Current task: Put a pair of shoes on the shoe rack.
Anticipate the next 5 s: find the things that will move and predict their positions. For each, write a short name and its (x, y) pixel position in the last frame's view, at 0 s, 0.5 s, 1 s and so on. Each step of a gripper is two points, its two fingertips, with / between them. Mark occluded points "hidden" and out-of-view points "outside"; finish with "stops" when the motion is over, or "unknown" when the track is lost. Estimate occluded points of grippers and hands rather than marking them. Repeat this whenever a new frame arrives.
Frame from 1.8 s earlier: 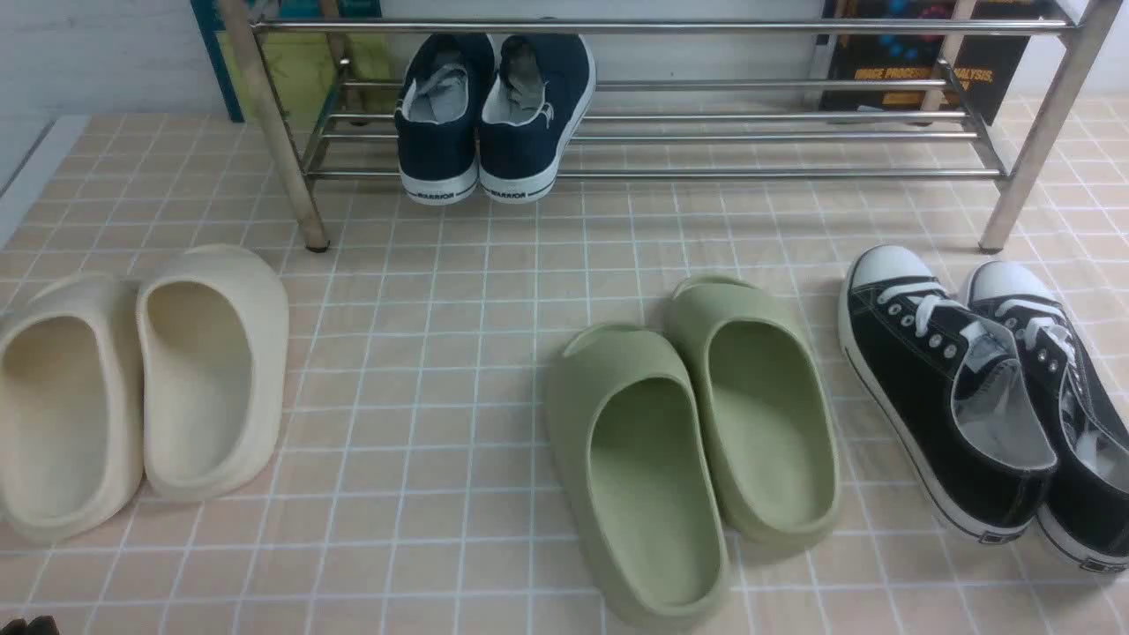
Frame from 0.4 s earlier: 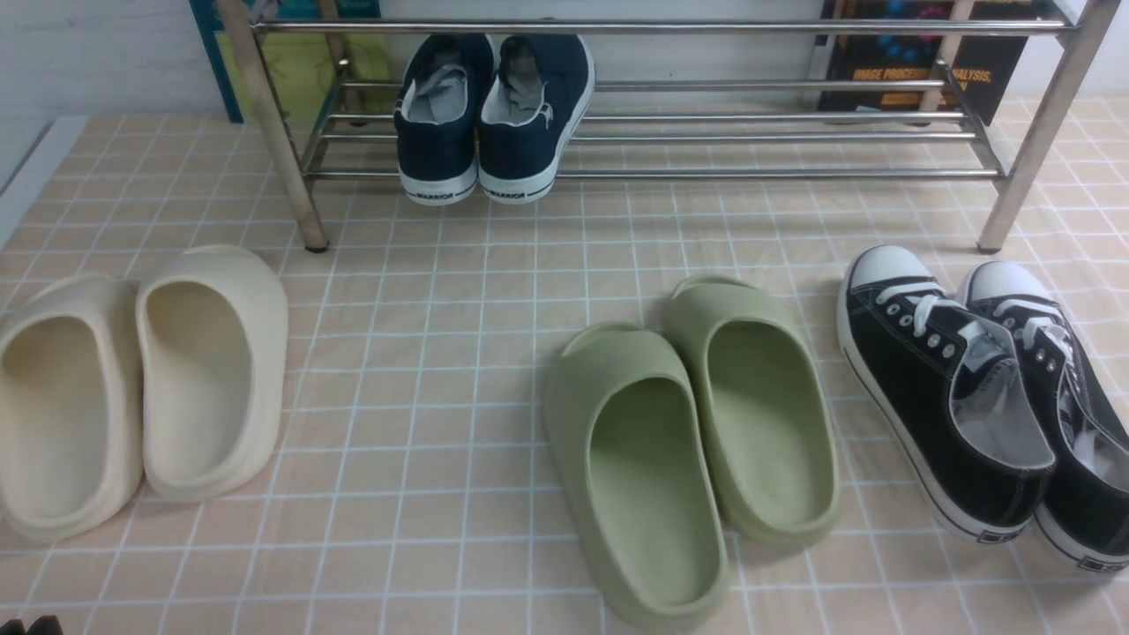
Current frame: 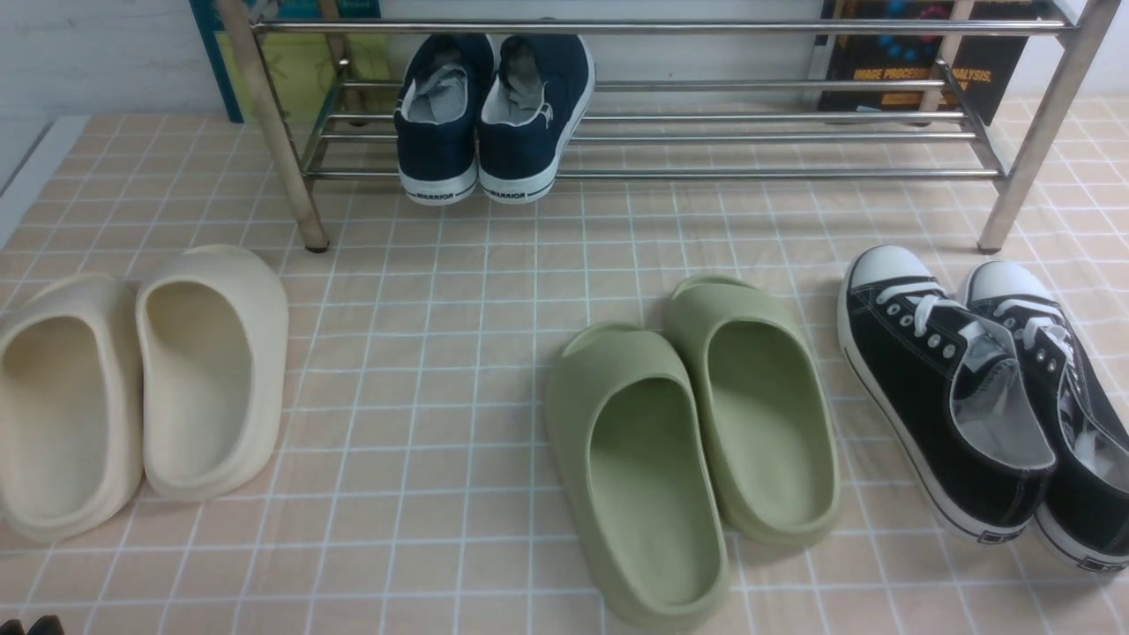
black lace-up sneaker: (946, 392) (946, 392) (946, 392) (946, 392) (946, 392) (946, 392) (946, 392) (946, 392) (905, 305) (861, 212) (828, 148)
robot's right gripper: outside outside outside outside outside outside (1036, 478)/(1058, 469) (934, 492)/(989, 468) (926, 376)/(929, 375) (871, 251)/(874, 250) (815, 189)/(818, 187)

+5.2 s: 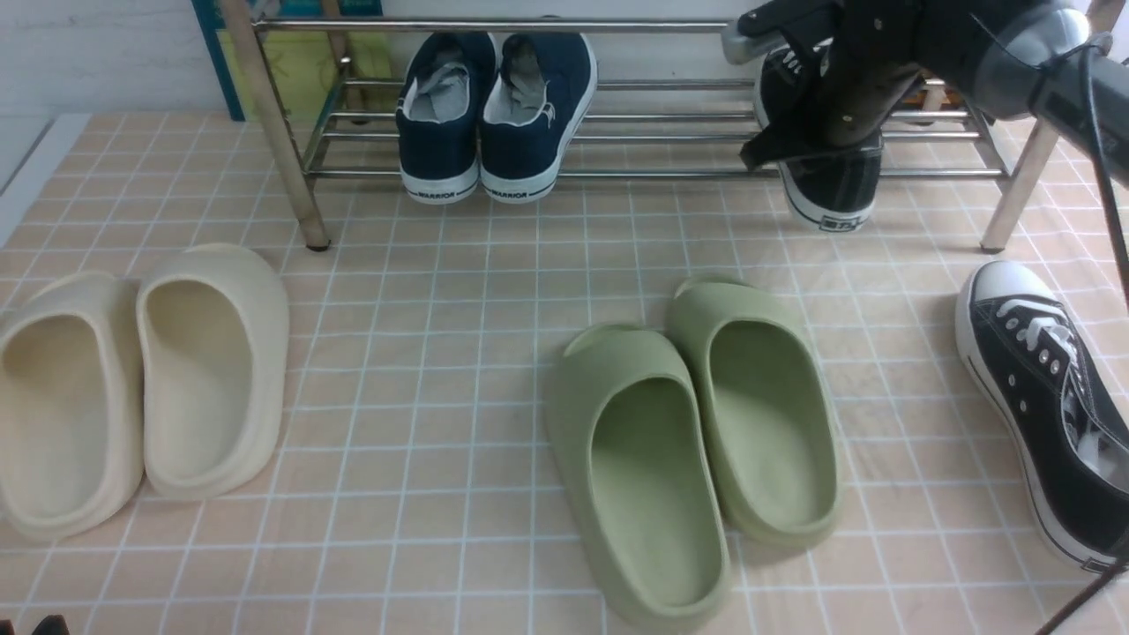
black lace-up sneaker: (1057, 413) (1057, 413) (1057, 413) (1057, 413) (1057, 413) (1057, 413) (1065, 396) (1021, 260) (966, 178) (930, 139) (921, 134)
robot's right gripper: (792, 167)/(812, 158) (827, 154)/(886, 130) (884, 142)/(942, 125) (1063, 453)/(1126, 433) (1025, 461)/(1085, 445) (1031, 467)/(1088, 459) (1062, 463)/(1065, 463) (1023, 275)/(1025, 275) (956, 195)/(958, 194) (902, 157)/(904, 156) (932, 140)/(985, 116)

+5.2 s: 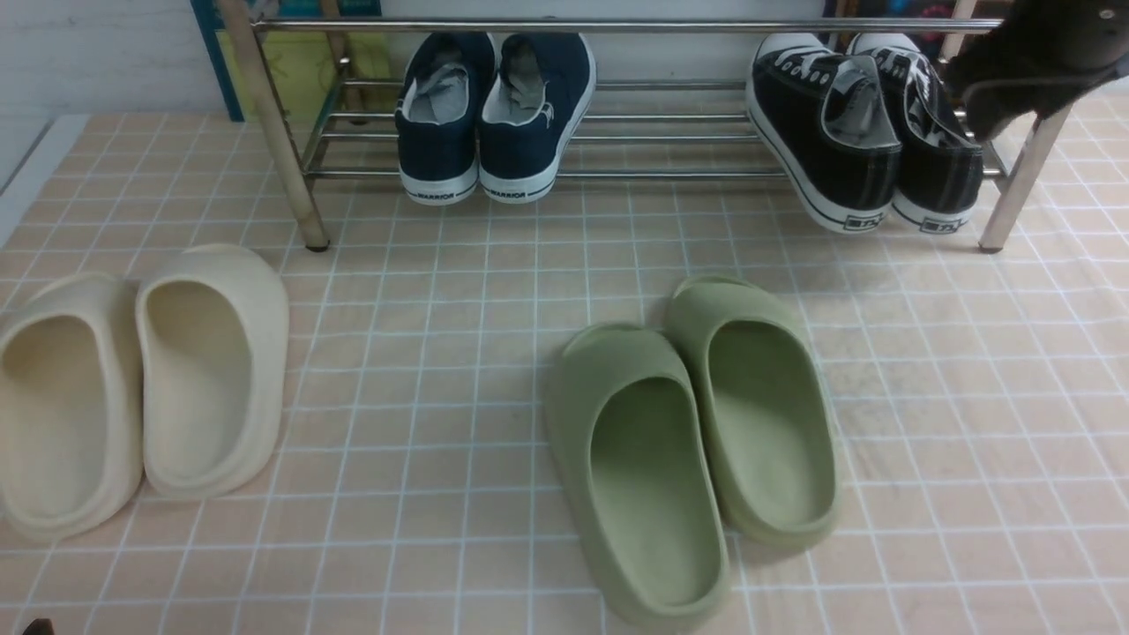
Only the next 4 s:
robot's right gripper: (970, 127)/(1028, 106) outside outside outside outside outside outside stops

